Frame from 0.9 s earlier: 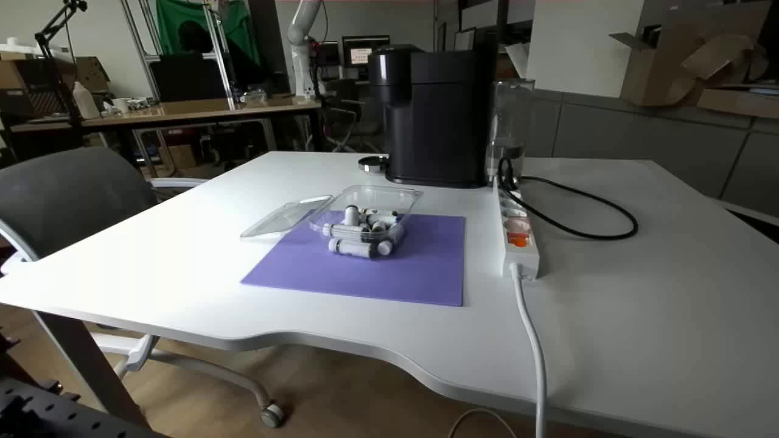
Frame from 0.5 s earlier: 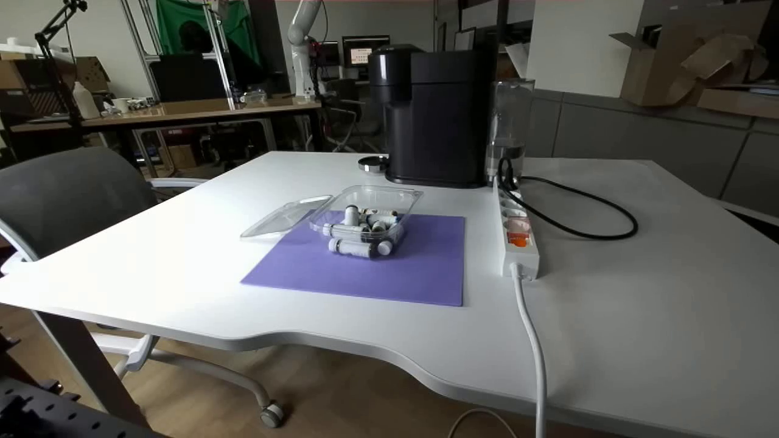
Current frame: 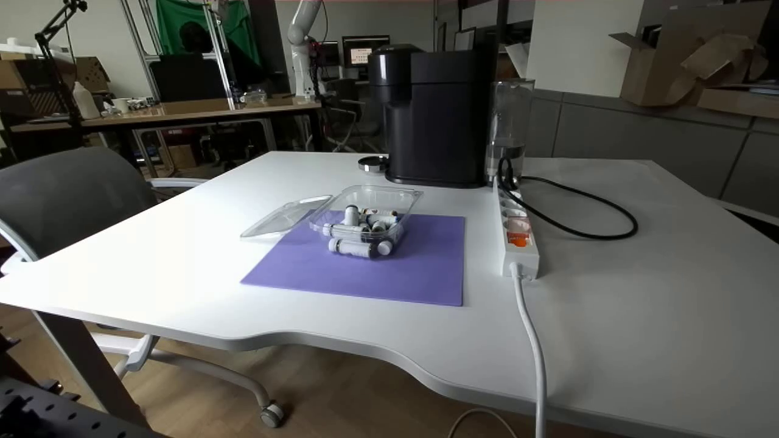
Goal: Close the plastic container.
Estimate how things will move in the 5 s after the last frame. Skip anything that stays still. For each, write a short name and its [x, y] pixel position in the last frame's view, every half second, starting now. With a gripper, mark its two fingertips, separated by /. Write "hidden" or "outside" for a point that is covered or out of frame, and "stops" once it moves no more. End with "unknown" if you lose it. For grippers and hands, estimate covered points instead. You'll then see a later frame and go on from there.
black two-finger gripper: outside outside [268, 73]/[338, 39] [267, 88]/[334, 53] [263, 125]/[324, 88] [259, 163]/[314, 123] [259, 182]/[309, 137] [248, 205]/[298, 159] [247, 224]/[294, 178] [259, 235]/[300, 190] [267, 243]/[301, 198]

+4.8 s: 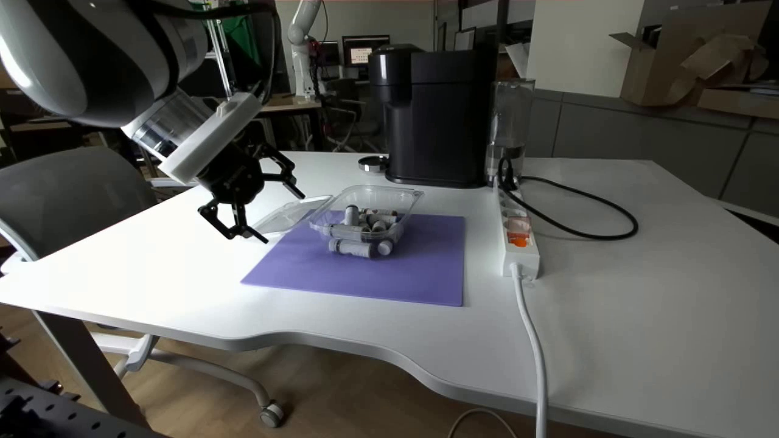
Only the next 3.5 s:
clear plastic container lid: [287, 215] [288, 215] [288, 215] [288, 205] [292, 190] [301, 171] [321, 163] [348, 169]
black two-finger gripper: [267, 242]/[303, 197] [268, 243]/[298, 200] [270, 245]/[293, 202] [267, 226]/[286, 182] [271, 200]/[285, 156] [289, 174]/[303, 127] [311, 163]/[334, 112] [333, 165]/[365, 113]

